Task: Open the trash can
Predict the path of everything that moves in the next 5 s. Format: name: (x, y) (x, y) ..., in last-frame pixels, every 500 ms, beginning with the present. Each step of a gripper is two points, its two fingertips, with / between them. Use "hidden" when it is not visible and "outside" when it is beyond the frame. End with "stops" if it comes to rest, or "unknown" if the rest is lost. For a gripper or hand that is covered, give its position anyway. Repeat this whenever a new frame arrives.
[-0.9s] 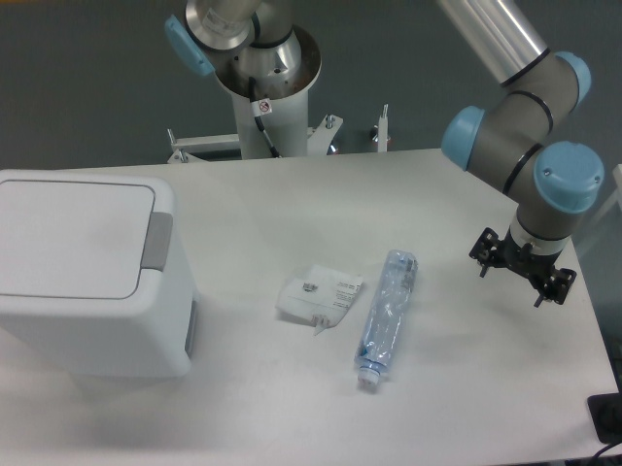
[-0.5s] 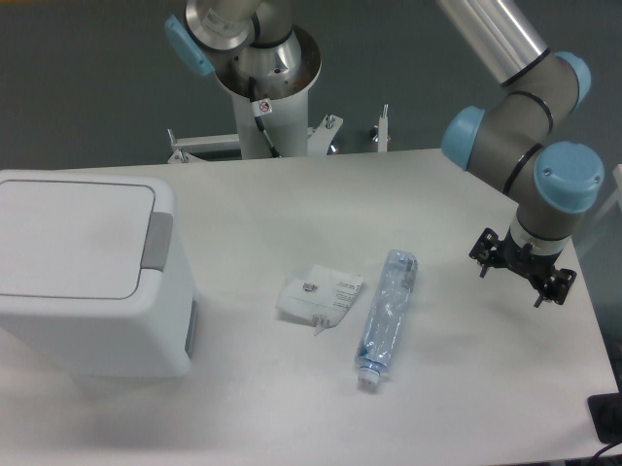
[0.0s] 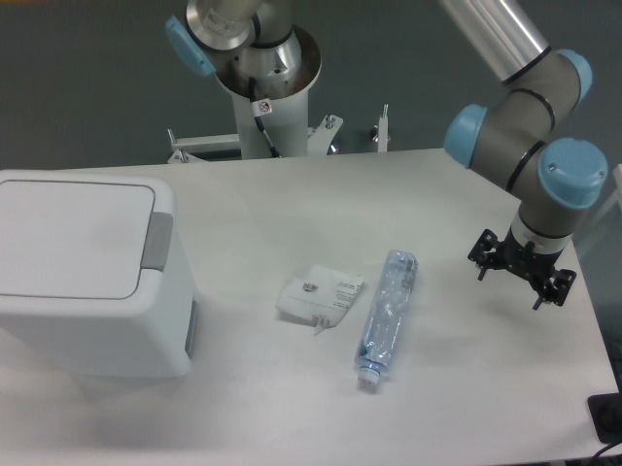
white trash can lid: (70, 239) (70, 239) (70, 239) (70, 239) (70, 239) (70, 239) (70, 239) (70, 239) (70, 239) (48, 221) (3, 206)
gripper: (537, 303)/(487, 275) (538, 300)/(482, 282) (522, 303)/(460, 291) (495, 295)/(429, 290) (463, 290)/(397, 285) (387, 282)/(317, 274) (259, 262)/(187, 250) (239, 251)/(169, 238) (228, 256)/(160, 244) (235, 255)/(166, 245) (235, 255)/(167, 246)

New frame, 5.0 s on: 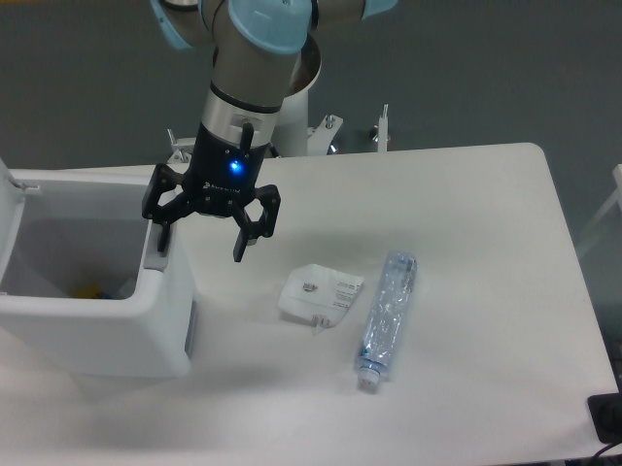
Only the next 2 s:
gripper: (235, 255)/(167, 246) (280, 266)/(213, 261) (397, 312)/(338, 316) (478, 327)/(418, 321) (514, 313)/(457, 292)

